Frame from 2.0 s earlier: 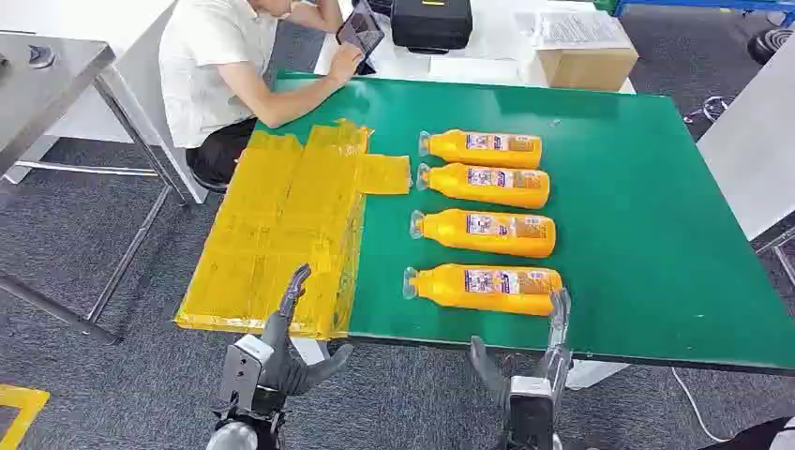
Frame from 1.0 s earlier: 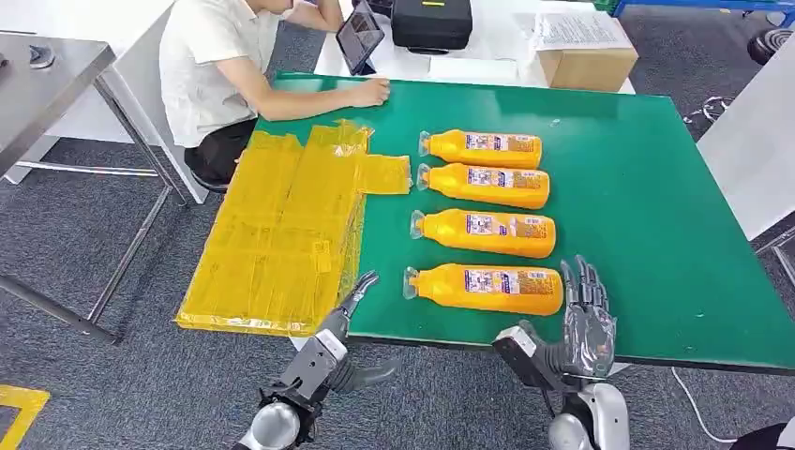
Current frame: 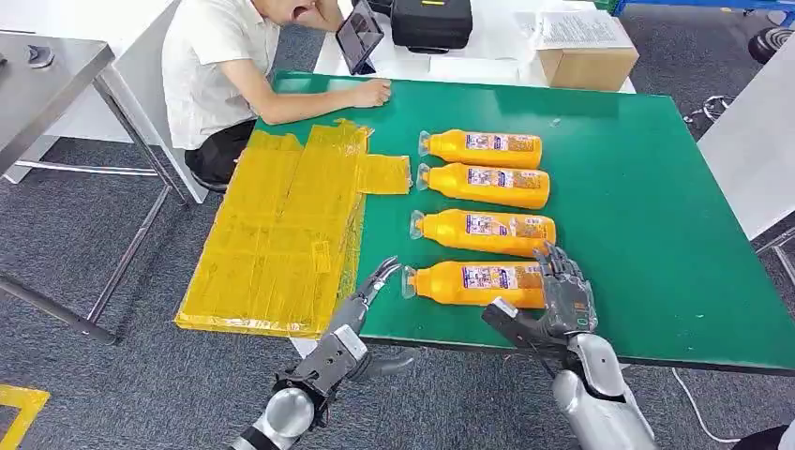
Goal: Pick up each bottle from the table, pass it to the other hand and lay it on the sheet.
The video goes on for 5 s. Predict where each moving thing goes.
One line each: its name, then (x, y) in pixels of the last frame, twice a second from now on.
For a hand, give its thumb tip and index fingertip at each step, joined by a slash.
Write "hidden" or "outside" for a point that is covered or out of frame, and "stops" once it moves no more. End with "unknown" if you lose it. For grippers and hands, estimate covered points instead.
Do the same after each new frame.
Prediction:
orange detergent bottle: (486, 285) (484, 283) (483, 276) (456, 280) (435, 268) (401, 259) (351, 277) (323, 284) (316, 276) (316, 262) (316, 248)
left robot hand: (414, 358)/(400, 262) (420, 354)/(402, 259) (417, 357)/(402, 257) (383, 315)/(346, 246) (379, 318)/(346, 252) (389, 339)/(362, 262) (380, 329)/(356, 251) (361, 315)/(340, 246) (343, 307)/(322, 248) (339, 292)/(310, 238) (334, 278)/(298, 229)
right robot hand: (512, 313)/(538, 251) (502, 308)/(518, 251) (512, 307)/(522, 257) (484, 326)/(496, 272) (453, 323)/(475, 267) (414, 316)/(441, 261) (380, 336)/(395, 273) (357, 354)/(369, 276) (354, 356)/(379, 266) (412, 322)/(473, 246) (469, 287)/(566, 226)

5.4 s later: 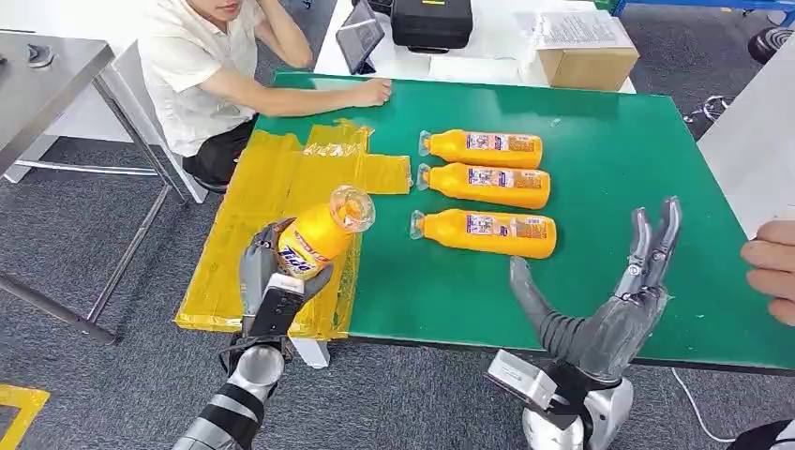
orange detergent bottle: (316, 237) (322, 254) (328, 270) (329, 267) (334, 271) (334, 271) (334, 271) (331, 254) (318, 172) (309, 122) (309, 122)
orange detergent bottle: (487, 232) (487, 232) (487, 232) (487, 232) (487, 232) (513, 253) (514, 284) (514, 285) (512, 284) (510, 280) (512, 272)
left robot hand: (330, 266)/(288, 221) (328, 278)/(314, 230) (325, 291)/(339, 239) (335, 296)/(342, 235) (365, 315)/(371, 240) (371, 279)/(349, 202) (370, 287)/(317, 214) (387, 299)/(329, 223) (414, 307)/(362, 224) (432, 315)/(388, 227) (439, 322)/(402, 232)
right robot hand: (515, 260)/(641, 210) (497, 267)/(616, 216) (479, 273)/(590, 223) (467, 285)/(563, 232) (466, 287)/(559, 234) (475, 302)/(555, 244) (531, 334)/(563, 273) (565, 334)/(599, 274) (538, 320)/(564, 260) (519, 309)/(542, 248) (520, 300)/(547, 245)
human hand on the left: (378, 81)/(391, 83) (378, 81)/(391, 83) (378, 81)/(391, 83) (375, 80)/(388, 82) (414, 205)/(404, 234) (445, 230)/(440, 257) (439, 244)/(433, 270) (403, 198)/(409, 217) (352, 143)/(347, 162) (341, 128)/(337, 143) (371, 157)/(378, 164)

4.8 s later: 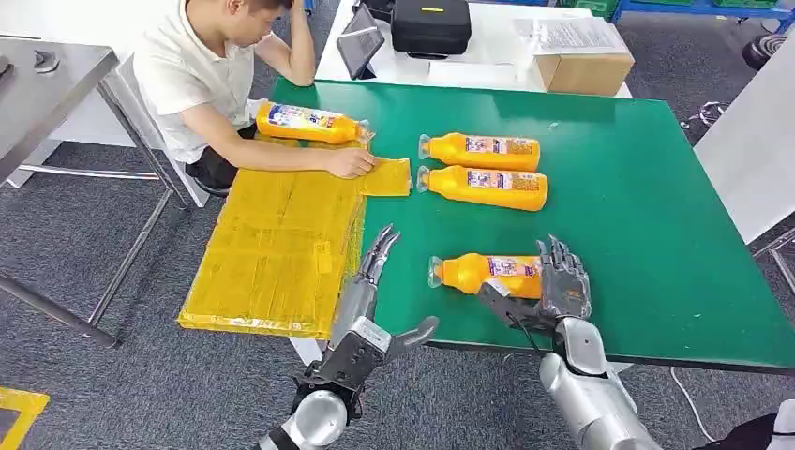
orange detergent bottle: (508, 276) (518, 266) (511, 257) (456, 264) (377, 281) (351, 277) (322, 258) (279, 234) (292, 245) (320, 262) (331, 270)
left robot hand: (436, 319)/(397, 231) (439, 323)/(404, 234) (411, 307)/(366, 239) (393, 303)/(345, 247) (395, 314)/(352, 256) (387, 304)/(344, 255) (347, 284)/(308, 233) (294, 261)/(271, 205) (306, 270)/(307, 220) (326, 289)/(341, 233) (345, 298)/(348, 226)
right robot hand: (514, 303)/(542, 242) (533, 297)/(556, 249) (519, 300)/(544, 258) (462, 313)/(487, 271) (392, 332)/(412, 284) (365, 341)/(384, 277) (366, 342)/(400, 267) (437, 317)/(481, 259) (514, 311)/(552, 249) (506, 335)/(551, 254) (497, 339)/(543, 257)
human hand on the left: (370, 155)/(376, 163) (372, 157)/(378, 165) (368, 158)/(374, 166) (366, 156)/(372, 165) (367, 153)/(374, 161) (368, 153)/(374, 160) (368, 152)/(374, 160) (368, 152)/(375, 159) (369, 152)/(375, 159) (383, 150)/(392, 164) (415, 161)/(423, 186)

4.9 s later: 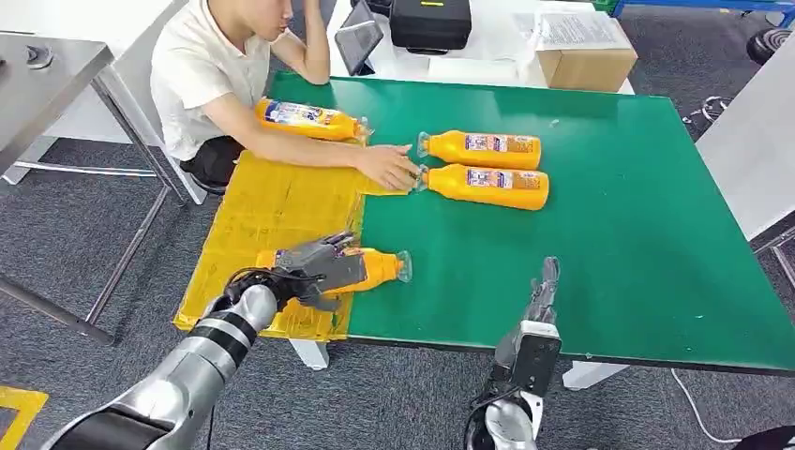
orange detergent bottle: (330, 270) (333, 271) (333, 271) (334, 271) (317, 226) (300, 172) (296, 154) stops
orange detergent bottle: (486, 185) (502, 252) (504, 271) (502, 279) (497, 275) (489, 264) (474, 256) (456, 251) (422, 256) (358, 280) (351, 276)
left robot hand: (338, 305)/(353, 235) (372, 273)/(331, 190) (370, 265)/(308, 180) (360, 261)/(285, 178) (366, 261)/(292, 174) (377, 260)/(308, 172) (383, 275)/(322, 195) (389, 301)/(342, 233) (394, 317)/(355, 260) (387, 300)/(342, 248) (375, 293)/(332, 249)
right robot hand: (504, 343)/(549, 259) (468, 323)/(520, 252) (484, 319)/(532, 253) (513, 317)/(555, 256) (520, 310)/(552, 249) (516, 299)/(534, 245) (500, 297)/(517, 247) (475, 298)/(500, 249) (436, 309)/(466, 258) (373, 336)/(399, 277) (364, 337)/(389, 277)
human hand on the left: (410, 147)/(420, 173) (438, 216)/(434, 238) (434, 235)/(426, 260) (421, 242)/(411, 271) (376, 208)/(370, 239) (336, 157)/(340, 186) (328, 153)/(336, 176) (330, 176)/(337, 190) (332, 194)/(338, 201) stops

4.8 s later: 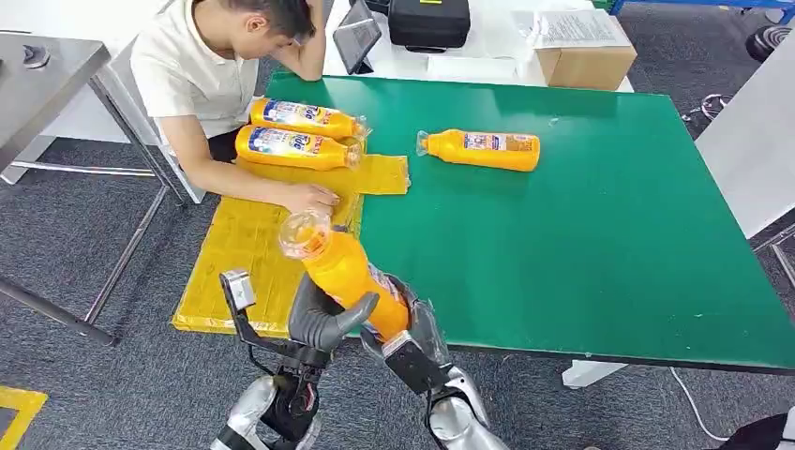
orange detergent bottle: (350, 278) (353, 272) (350, 271) (335, 264) (262, 213) (281, 236) (300, 260) (319, 276) (327, 279) (327, 278) (320, 277)
orange detergent bottle: (482, 149) (482, 149) (482, 149) (482, 149) (482, 149) (482, 149) (482, 149) (482, 149) (488, 178) (493, 246) (495, 280)
left robot hand: (374, 296)/(333, 247) (376, 290)/(332, 251) (373, 286)/(328, 249) (360, 276)/(311, 241) (291, 235)/(236, 194) (302, 260)/(281, 216) (313, 286)/(325, 237) (343, 308)/(367, 248) (368, 311)/(393, 240) (372, 295)/(394, 221) (323, 283)/(300, 213)
right robot hand: (365, 336)/(389, 276) (363, 338)/(390, 280) (350, 358)/(385, 272) (352, 352)/(378, 276) (400, 360)/(450, 247) (422, 352)/(471, 242) (444, 344)/(493, 237) (429, 327)/(496, 237) (412, 312)/(490, 239) (413, 309)/(489, 241) (461, 322)/(530, 260)
human hand on the left: (332, 193)/(339, 200) (330, 193)/(338, 200) (330, 193)/(338, 200) (332, 193)/(338, 201) (288, 132)/(297, 139) (305, 132)/(313, 140) (321, 132)/(329, 141) (391, 132)/(391, 148) (435, 165)/(430, 187) (433, 225)/(426, 248) (401, 255)/(390, 285)

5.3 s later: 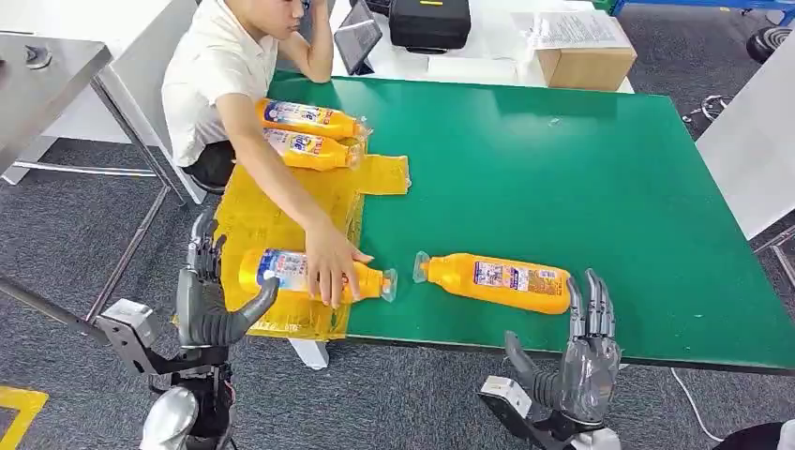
orange detergent bottle: (314, 276) (289, 193) (281, 172) stops
orange detergent bottle: (497, 281) (497, 281) (497, 281) (497, 281) (497, 281) (497, 281) (494, 273) (497, 262) (467, 258) (413, 258) (383, 257)
left robot hand: (275, 281)/(209, 214) (284, 283)/(226, 215) (310, 282)/(259, 212) (331, 284)/(284, 213) (345, 290)/(303, 219) (348, 293)/(306, 223) (349, 297)/(311, 225) (354, 298)/(316, 226) (362, 310)/(329, 240) (377, 330)/(351, 261) (388, 336)/(361, 269)
right robot hand: (509, 334)/(571, 280) (533, 330)/(583, 275) (514, 320)/(557, 269) (497, 313)/(529, 259) (494, 308)/(515, 246) (511, 312)/(528, 249) (513, 306)/(535, 246) (520, 300)/(533, 250) (492, 301)/(506, 253) (440, 310)/(454, 257) (411, 310)/(426, 252)
human hand on the left: (371, 259)/(358, 297) (330, 179)/(329, 214) (303, 190)/(307, 211) (295, 212)/(300, 223) stops

